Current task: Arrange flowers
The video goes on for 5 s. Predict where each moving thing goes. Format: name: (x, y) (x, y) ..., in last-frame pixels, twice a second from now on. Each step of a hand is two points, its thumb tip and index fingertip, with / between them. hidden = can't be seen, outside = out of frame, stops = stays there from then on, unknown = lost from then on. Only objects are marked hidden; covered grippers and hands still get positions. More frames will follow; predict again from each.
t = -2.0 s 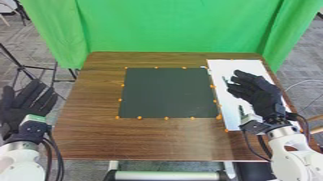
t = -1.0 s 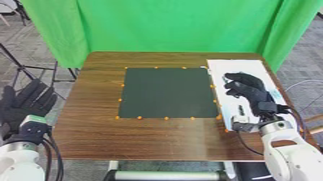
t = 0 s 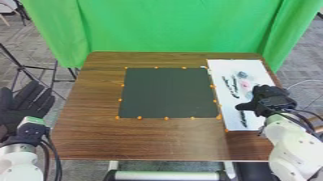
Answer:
left black-gloved robot hand: (5, 88)/(35, 82) (3, 89)/(35, 82) (3, 89)/(34, 82) (4, 89)/(35, 82) (5, 89)/(36, 82) (6, 89)/(36, 82) (8, 86)/(38, 79) (11, 82)/(40, 76) (18, 79)/(45, 74) (22, 78)/(50, 74) (20, 80)/(48, 75)
right black-gloved robot hand: (236, 108)/(253, 94) (235, 115)/(248, 101) (236, 116)/(243, 109) (239, 114)/(242, 111) (226, 110)/(229, 107) (198, 104)/(200, 101) (166, 98)/(166, 94) (151, 99)/(150, 94) (145, 104)/(144, 99) (142, 106)/(141, 101) (140, 101)/(142, 94)

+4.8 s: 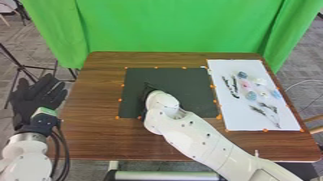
branched green sprig: (266, 114) (266, 114) (266, 114) (266, 114) (266, 114) (266, 114) (266, 114) (266, 114) (266, 114) (260, 112) (232, 106)
left black-gloved robot hand: (23, 78)/(50, 74) (16, 82)/(44, 77) (11, 84)/(39, 78) (7, 87)/(36, 80) (2, 90)/(33, 83) (2, 91)/(32, 85) (2, 92)/(32, 85) (4, 92)/(34, 85) (7, 91)/(37, 85) (8, 90)/(38, 84) (10, 90)/(39, 84)
right black-gloved robot hand: (142, 106)/(141, 100) (138, 94)/(144, 87) (143, 87)/(152, 77) (186, 82)/(197, 71) (240, 75)/(255, 67) (251, 73)/(268, 66) (267, 90)/(284, 82) (268, 105)/(282, 95) (266, 115)/(276, 106) (261, 120)/(267, 115) (233, 116)/(236, 111)

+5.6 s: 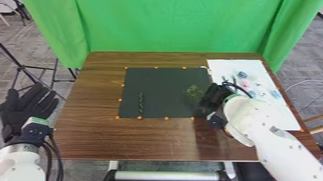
branched green sprig: (197, 98) (186, 100) (175, 101) (164, 103) stops
left black-gloved robot hand: (12, 89)/(40, 84) (14, 89)/(42, 84) (17, 88)/(44, 83) (19, 87)/(46, 83) (17, 89)/(44, 84) (16, 90)/(43, 85) (15, 90)/(42, 85) (18, 90)/(45, 85) (22, 91)/(48, 86) stops
right black-gloved robot hand: (199, 112)/(200, 106) (188, 111)/(189, 106) (178, 111)/(178, 105) (167, 110)/(167, 105) (183, 95)/(188, 89) (199, 81)/(208, 74) (215, 75)/(226, 69) (225, 84)/(234, 77) (225, 89)/(231, 83) (228, 89)/(231, 85) (224, 93)/(226, 88)

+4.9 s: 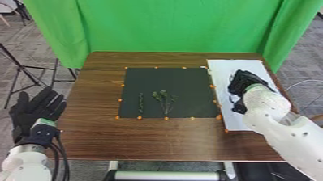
forked dark green sprig: (234, 90) (207, 97) (194, 104) (193, 105) stops
right black-gloved robot hand: (230, 92)/(232, 87) (204, 101)/(205, 96) (191, 110)/(192, 105) (190, 111)/(191, 105) (188, 109)/(193, 101) (200, 96)/(210, 90) (220, 89)/(232, 83) (238, 91)/(248, 83) (246, 97)/(251, 89) (250, 103)/(251, 95) (245, 99)/(245, 94)

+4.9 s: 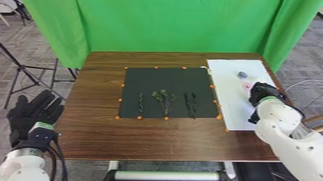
light blue flower: hidden hidden (153, 76) (140, 87) (131, 97) (134, 100) stops
left black-gloved robot hand: (22, 96)/(48, 91) (14, 94)/(40, 88) (16, 89)/(42, 83) (21, 84)/(47, 79) (25, 80)/(51, 76) (25, 80)/(51, 76) (23, 81)/(49, 77) (21, 82)/(47, 78) (17, 85)/(43, 80) (12, 89)/(40, 83) (11, 91)/(38, 85)
right black-gloved robot hand: (250, 103)/(250, 98) (225, 85)/(223, 80) (152, 75)/(149, 69) (139, 87)/(135, 82) (129, 97)/(125, 92) (133, 100)/(128, 95) (135, 100)/(127, 93) (138, 97)/(129, 90) (183, 92)/(180, 85) (239, 85)/(243, 79) (270, 85)/(277, 79)

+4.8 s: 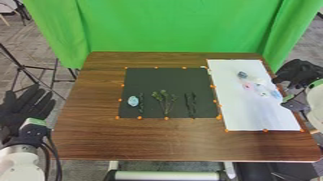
white flower: (263, 94) (263, 94) (263, 94) hidden hidden hidden (239, 90) (197, 75) (166, 74) (146, 82) (141, 87)
left black-gloved robot hand: (10, 92)/(37, 85) (12, 91)/(39, 85) (14, 90)/(40, 85) (15, 90)/(41, 85) (16, 90)/(42, 85) (17, 92)/(43, 86) (16, 91)/(42, 85) (16, 91)/(42, 85) (20, 88)/(46, 83) (26, 85)/(51, 80) (29, 83)/(54, 78)
right black-gloved robot hand: (273, 81)/(280, 76) (266, 91)/(272, 83) (260, 99)/(265, 90) (256, 101)/(261, 93) (255, 103)/(258, 97) (262, 98)/(263, 94) (240, 89)/(242, 84) (199, 74)/(198, 69) (167, 73)/(165, 68) (147, 79)/(144, 75) (143, 84)/(140, 80)

